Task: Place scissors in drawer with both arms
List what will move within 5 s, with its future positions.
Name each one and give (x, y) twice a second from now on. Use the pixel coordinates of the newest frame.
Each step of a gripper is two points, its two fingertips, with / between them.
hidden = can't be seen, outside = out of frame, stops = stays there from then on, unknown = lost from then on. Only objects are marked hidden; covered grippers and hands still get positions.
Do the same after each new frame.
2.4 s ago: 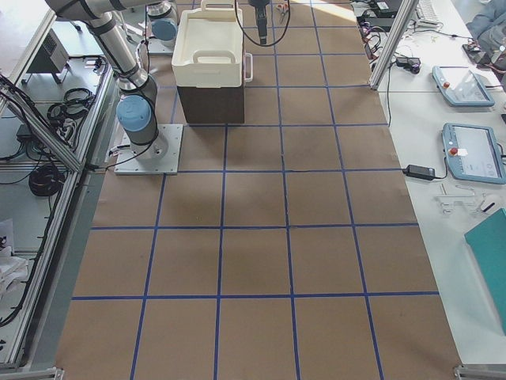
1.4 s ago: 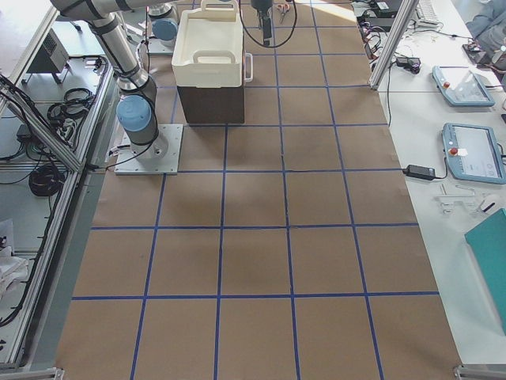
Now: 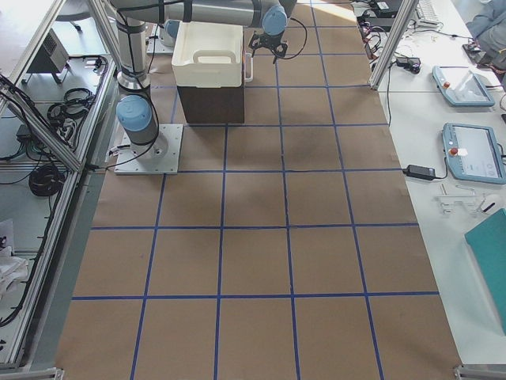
wooden drawer with white handle: (225, 71) (225, 71) (225, 71) (225, 71) (226, 71) (228, 71) (231, 71) (240, 71) (251, 71) (258, 71) (261, 71)
left gripper: (252, 56)/(274, 63) (252, 59)/(273, 65) (251, 63)/(272, 67) (249, 65)/(269, 69) (249, 66)/(268, 71) (251, 68)/(267, 73) (254, 69)/(266, 74) (263, 70)/(275, 74) (274, 70)/(286, 73) (281, 70)/(294, 72) (283, 69)/(299, 71)

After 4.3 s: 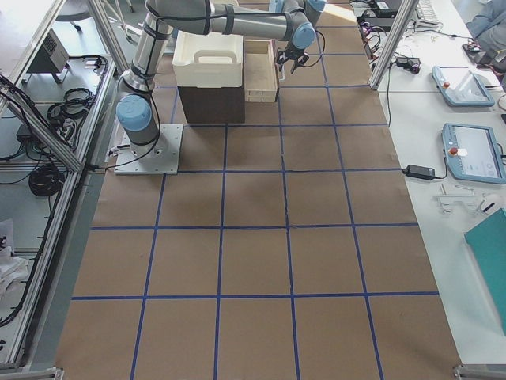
orange-handled scissors: hidden hidden hidden hidden (276, 21) (272, 29) (266, 41) (263, 48) (261, 53) (260, 58) (260, 63)
left gripper: (280, 70)/(292, 73) (282, 69)/(297, 72) (285, 69)/(303, 71) (284, 59)/(304, 63) (280, 41)/(301, 48) (277, 34)/(290, 38) (275, 38)/(279, 34) (273, 40)/(274, 34) stops
right gripper: outside outside outside outside (273, 17)/(280, 17) (268, 25)/(276, 25) (262, 37)/(271, 37) (259, 45)/(268, 45) (257, 50)/(266, 50) (256, 50)/(269, 50) (255, 48)/(273, 48)

